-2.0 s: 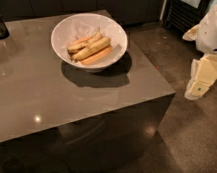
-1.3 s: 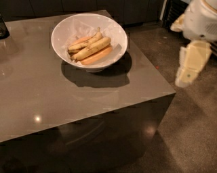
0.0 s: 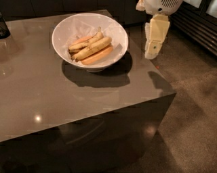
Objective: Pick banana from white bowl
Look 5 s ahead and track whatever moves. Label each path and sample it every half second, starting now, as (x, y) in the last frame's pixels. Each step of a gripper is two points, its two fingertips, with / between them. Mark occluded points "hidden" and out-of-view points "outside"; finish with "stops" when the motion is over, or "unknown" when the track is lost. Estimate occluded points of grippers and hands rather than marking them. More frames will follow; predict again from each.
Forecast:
robot gripper: (150, 57)/(139, 8) (136, 54)/(124, 8) (127, 51)/(115, 9) (121, 49)/(109, 9) (117, 47)/(106, 9) (115, 46)/(105, 13) (111, 43)/(104, 22) (110, 44)/(104, 26) (108, 46)/(102, 27) (107, 49)/(100, 30) (107, 51)/(100, 32)

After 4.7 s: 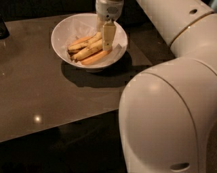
robot gripper: (106, 50)/(99, 30) (107, 52)/(100, 33) (107, 53)/(101, 36) (108, 54)/(101, 37) (108, 54)/(102, 38) (109, 54)/(104, 39) (111, 54)/(107, 40) (112, 54)/(109, 41) (112, 54)/(109, 41) (111, 53)/(108, 41) (110, 51)/(108, 39)

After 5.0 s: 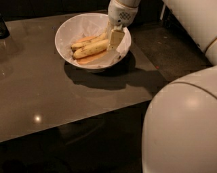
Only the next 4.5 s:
yellow spotted banana: (94, 48) (94, 47) (96, 44) (98, 41) (101, 40) (99, 38) (94, 34) (90, 32) (91, 35) (93, 39)
robot gripper: (110, 51)/(108, 39) (111, 50)/(108, 37) (111, 46)/(108, 35) (111, 43)/(108, 33) (113, 42)/(110, 33) (111, 40)/(108, 31) (106, 36)/(103, 26) (103, 34)/(100, 24) (104, 38)/(102, 27) (107, 44)/(104, 32)

